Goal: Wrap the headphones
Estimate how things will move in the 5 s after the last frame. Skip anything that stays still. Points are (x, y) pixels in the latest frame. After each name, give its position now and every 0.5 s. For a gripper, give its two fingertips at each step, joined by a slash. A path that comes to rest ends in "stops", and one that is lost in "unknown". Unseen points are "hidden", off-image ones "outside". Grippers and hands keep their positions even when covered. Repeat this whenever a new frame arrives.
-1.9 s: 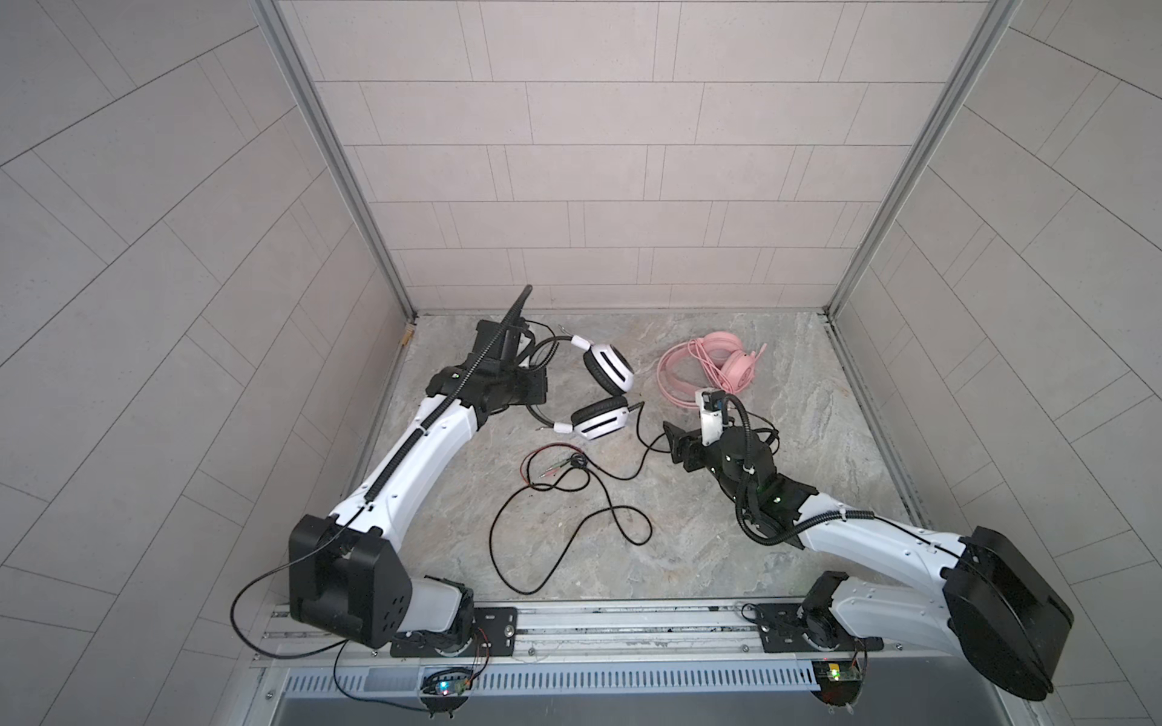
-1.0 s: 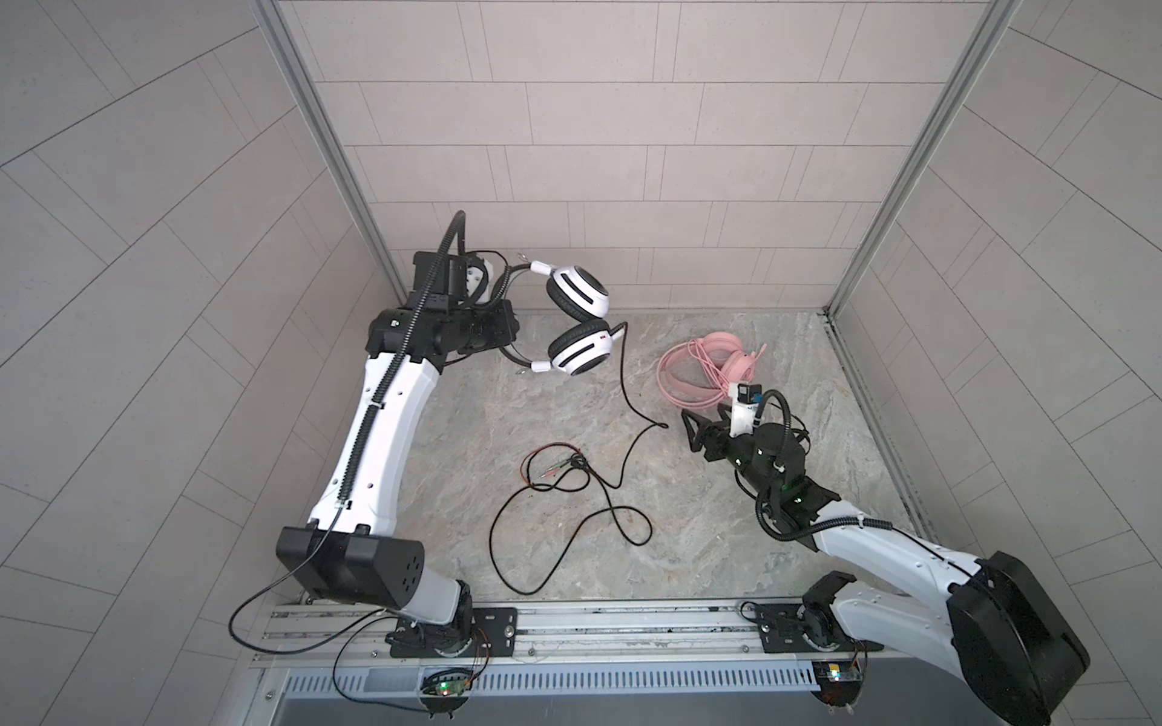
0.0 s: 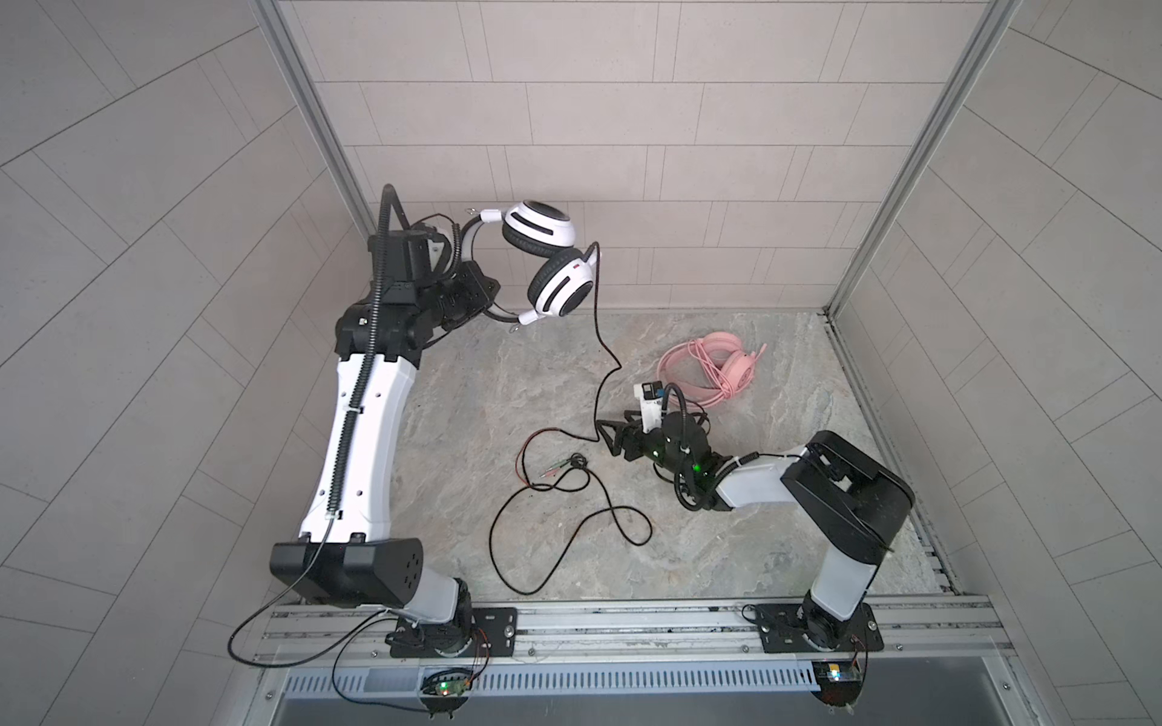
white and black wired headphones: (536, 263) (536, 260) (534, 254) (546, 280) (542, 289) (517, 274) (565, 326) (600, 364) (607, 374) (615, 384) (619, 387)
left gripper: (490, 283)/(481, 289) (492, 281)/(483, 287) (492, 278)/(483, 283) (500, 299)/(491, 303) (493, 307)/(484, 309) (469, 295)/(460, 297) (517, 328)/(509, 331) (554, 354)/(547, 358) (570, 363)/(566, 369) (587, 373)/(585, 380) (593, 375)/(592, 382)
right gripper: (597, 421)/(614, 454) (579, 417)/(599, 448) (590, 421)/(596, 427) (618, 429)/(624, 433) (641, 437)/(646, 441) (650, 443)/(655, 447) (650, 419)/(655, 422) (653, 400)/(658, 401) (660, 390)/(666, 391) (668, 380)/(673, 380) (674, 373)/(679, 374)

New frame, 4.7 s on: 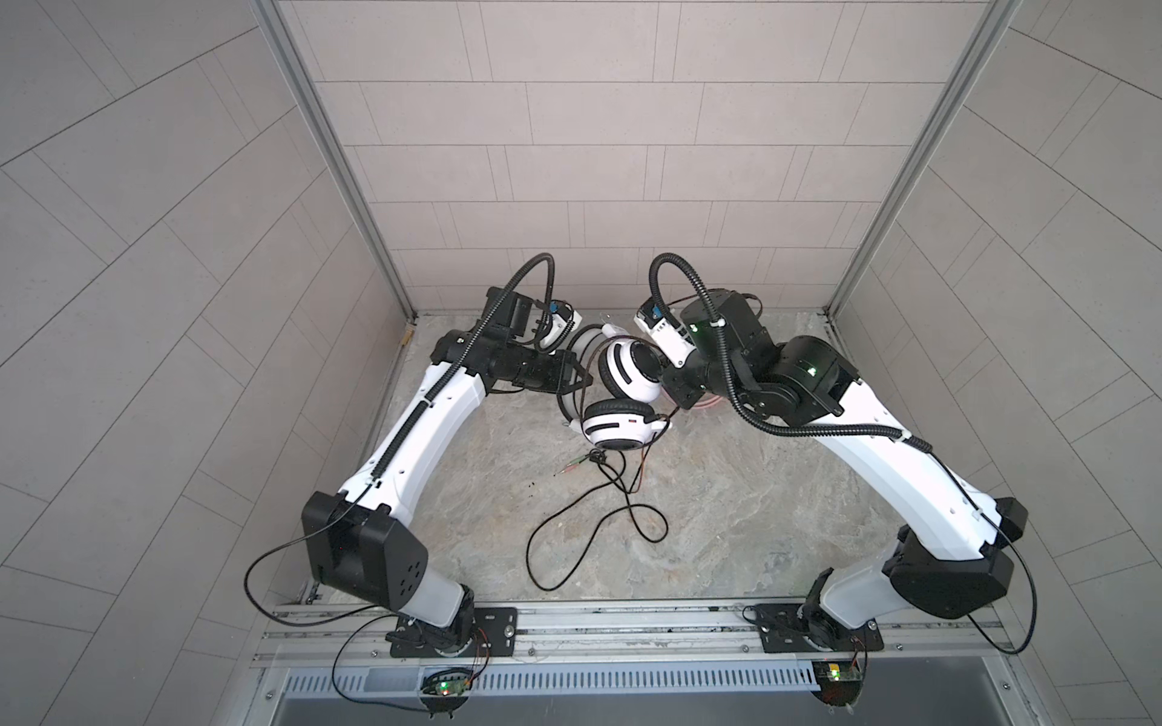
white and black wired headphones: (616, 387) (621, 387) (627, 388) (629, 377) (625, 353) (604, 322) (562, 313) (505, 309) (480, 312) (507, 306) (551, 303)
left gripper: (590, 376)/(588, 383) (596, 375)/(594, 382) (601, 374)/(599, 381) (602, 364)/(600, 371) (594, 345)/(592, 352) (569, 323)/(566, 331) (523, 322)/(519, 329) (466, 334)/(459, 339) (441, 340)/(434, 344) (468, 335)/(461, 340) (506, 329)/(499, 333)
right gripper: (663, 379)/(668, 379) (681, 368)/(687, 370) (699, 357)/(705, 360) (696, 366)/(702, 370) (683, 381)/(689, 385) (677, 395)/(682, 400) (707, 401)/(710, 412) (758, 393)/(759, 418) (781, 386)/(780, 416) (735, 401)/(737, 427) (655, 400)/(661, 418)

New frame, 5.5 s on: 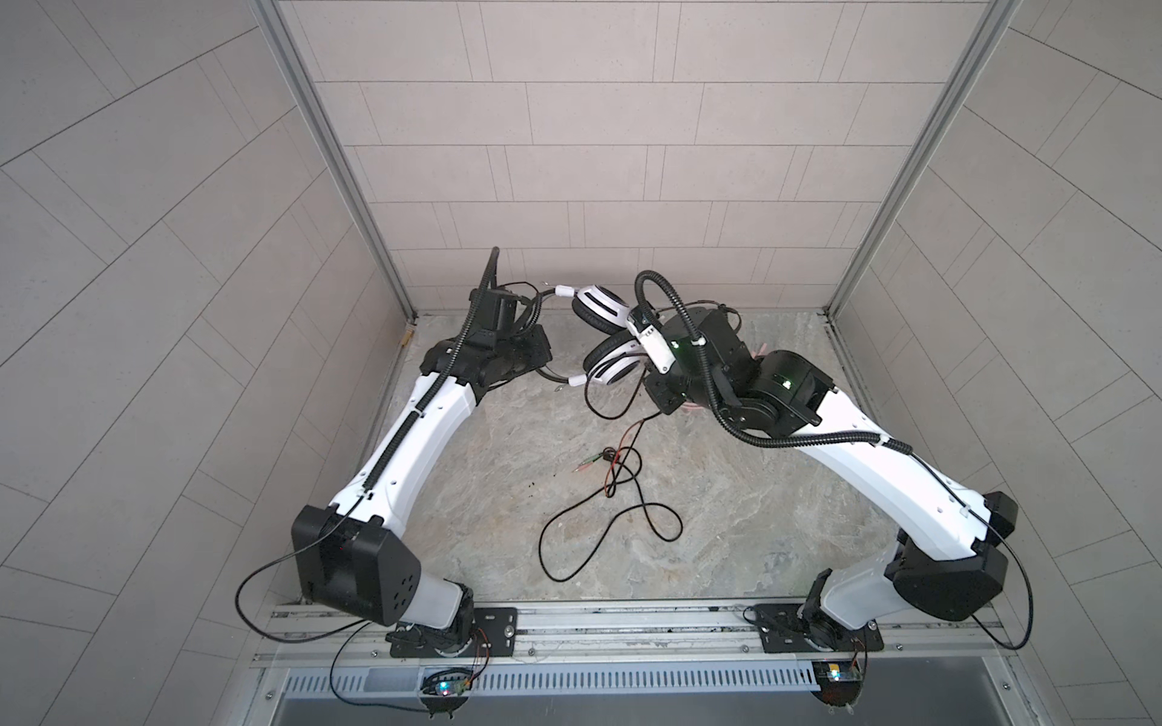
white and black wired headphones: (596, 336) (600, 350) (610, 359) (624, 365) (633, 361) (636, 358) (636, 360) (637, 363) (639, 358) (640, 348) (635, 338)
left gripper: (541, 347)/(534, 348) (551, 356)/(544, 359) (571, 362)/(565, 367) (591, 368)/(586, 374) (599, 369)/(596, 375) (604, 367)/(600, 374) (607, 369)/(604, 377) (611, 372)/(607, 379) (615, 370)/(611, 377) (617, 366)/(614, 373) (617, 358)/(616, 365)
right gripper: (646, 381)/(654, 394) (661, 367)/(668, 376) (662, 358)/(669, 367) (659, 352)/(667, 361) (667, 343)/(674, 354) (674, 335)/(681, 350) (675, 333)/(683, 348) (675, 331)/(684, 347) (674, 327)/(684, 342) (685, 324)/(694, 339) (692, 334)/(699, 354)

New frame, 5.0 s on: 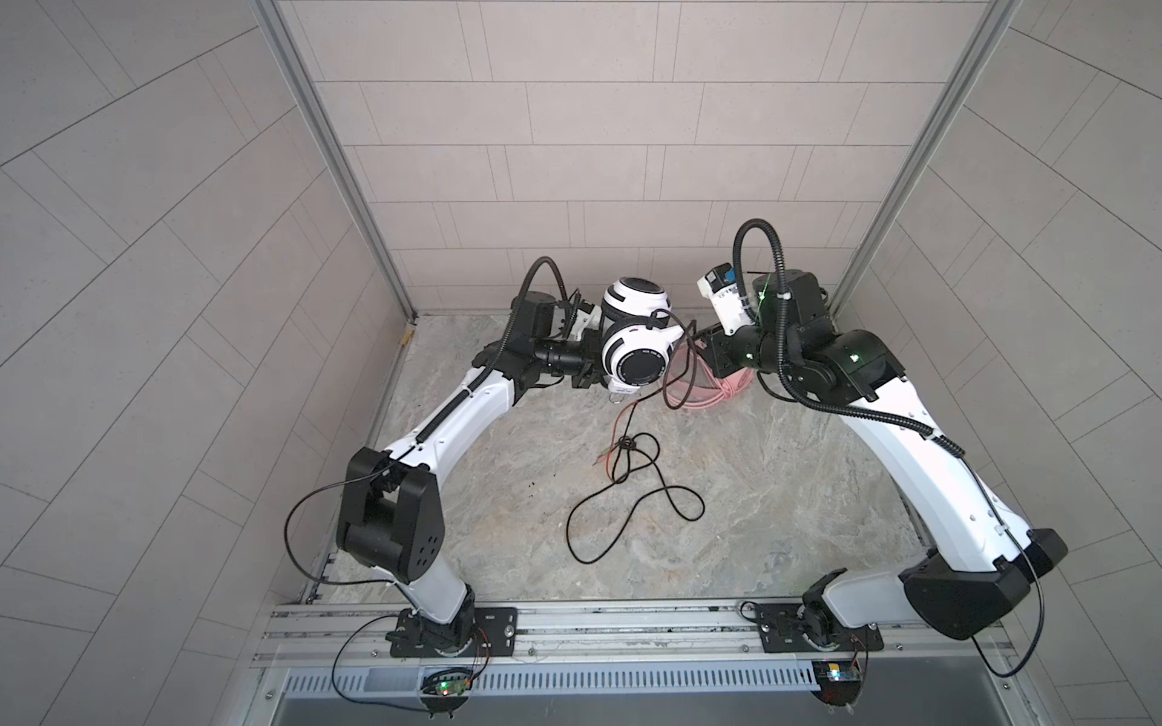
white and black wired headphones: (635, 338) (561, 296) (501, 236) (487, 177) (486, 181) (479, 179) (477, 191) (511, 255) (572, 320) (616, 377) (623, 396)
left gripper: (617, 358)/(616, 365) (554, 327)/(552, 334) (497, 274)/(497, 281) (482, 224)/(482, 231) (483, 227)/(483, 234) (478, 227)/(478, 234) (467, 234)/(466, 241) (467, 278)/(459, 281) (525, 322)/(518, 325) (576, 369)/(570, 374) (587, 389)/(582, 394)
right gripper: (692, 334)/(699, 354) (683, 356)/(697, 383) (645, 427)/(661, 446) (609, 429)/(624, 449) (576, 417)/(596, 437) (572, 415)/(586, 431) (593, 413)/(598, 418) (642, 415)/(647, 419) (652, 416)/(657, 419) (672, 375)/(677, 379) (685, 358)/(690, 362)

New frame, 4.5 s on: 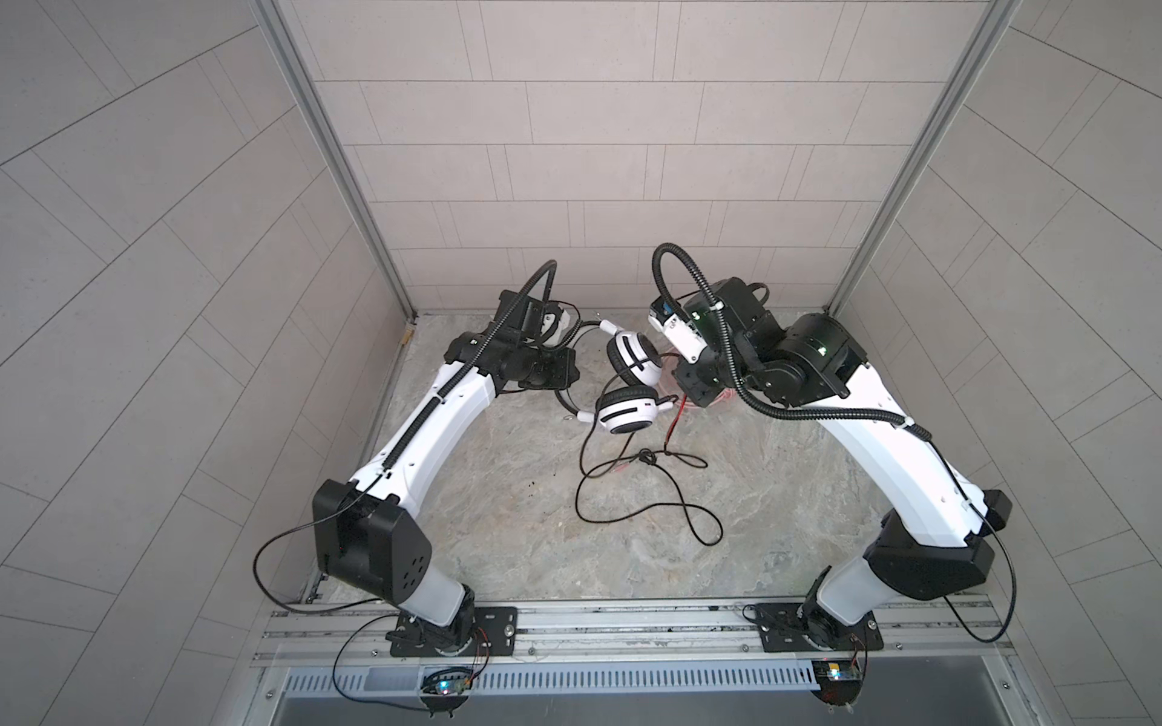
white and black wired headphones: (617, 378) (623, 397) (628, 415) (627, 404) (627, 393) (619, 376) (619, 383) (626, 405) (626, 415) (617, 426) (609, 415)
left gripper: (577, 370)/(572, 376) (588, 390)/(582, 395) (597, 408)/(591, 413) (591, 400)/(585, 405) (586, 392)/(579, 396) (581, 379)/(573, 384) (585, 384)/(578, 390) (594, 403)/(588, 408) (594, 410)/(588, 415) (592, 416)/(587, 422) (585, 402)/(581, 410)
right gripper: (674, 372)/(679, 376) (686, 357)/(690, 361) (696, 344)/(699, 348) (676, 363)/(679, 367) (655, 382)/(659, 386) (651, 388)/(655, 391) (663, 372)/(666, 376) (674, 352)/(677, 358) (696, 335)/(699, 341) (696, 336)/(699, 342) (707, 343)/(709, 348)

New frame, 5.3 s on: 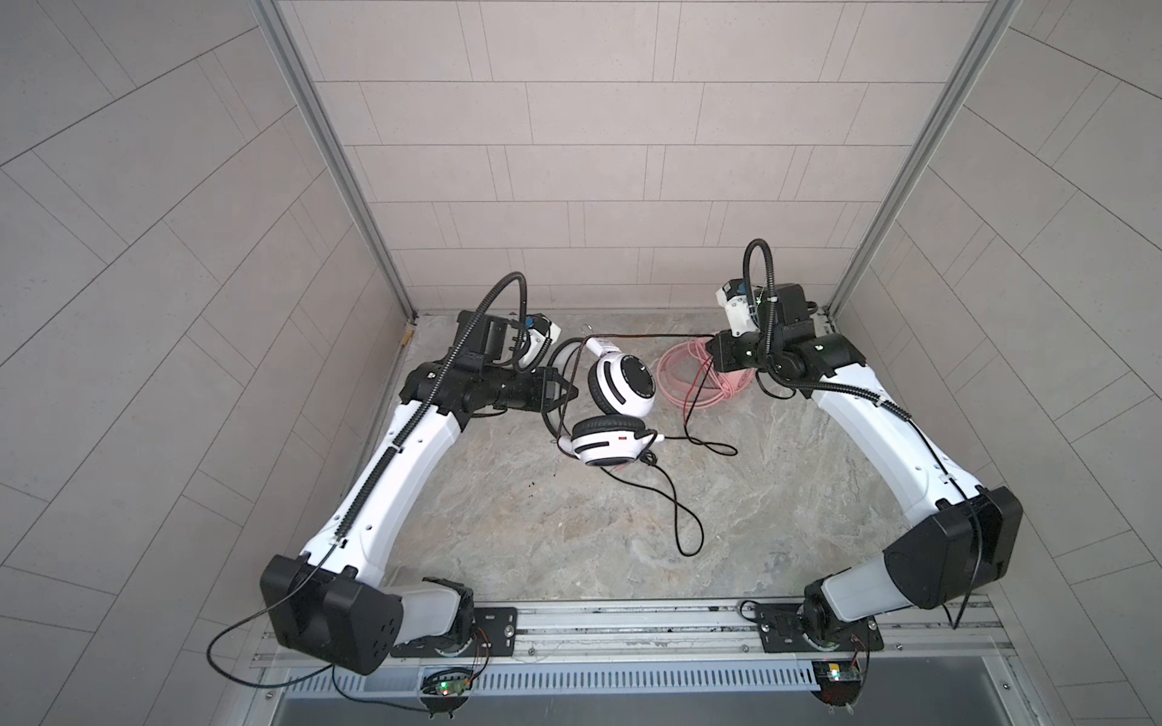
white and black wired headphones: (605, 403) (579, 348) (563, 309) (573, 318) (592, 344) (616, 382) (628, 394) (621, 389) (610, 383) (599, 381) (597, 375)
left gripper: (577, 390)/(574, 397) (554, 352)/(552, 359) (532, 323)/(528, 330) (537, 333)/(531, 338) (549, 355)/(542, 358) (569, 383)/(562, 385) (578, 389)/(571, 391) (583, 378)/(579, 383) (580, 370)/(579, 377) (568, 371)/(566, 378) (565, 370)/(563, 377)
right gripper: (706, 343)/(708, 348) (679, 378)/(683, 383) (637, 394)/(641, 399) (609, 403)/(614, 407) (604, 385)/(610, 389) (631, 346)/(635, 352) (646, 338)/(650, 344) (657, 337)/(669, 351) (675, 340)/(693, 362) (701, 343)/(724, 370) (684, 356)/(717, 386)

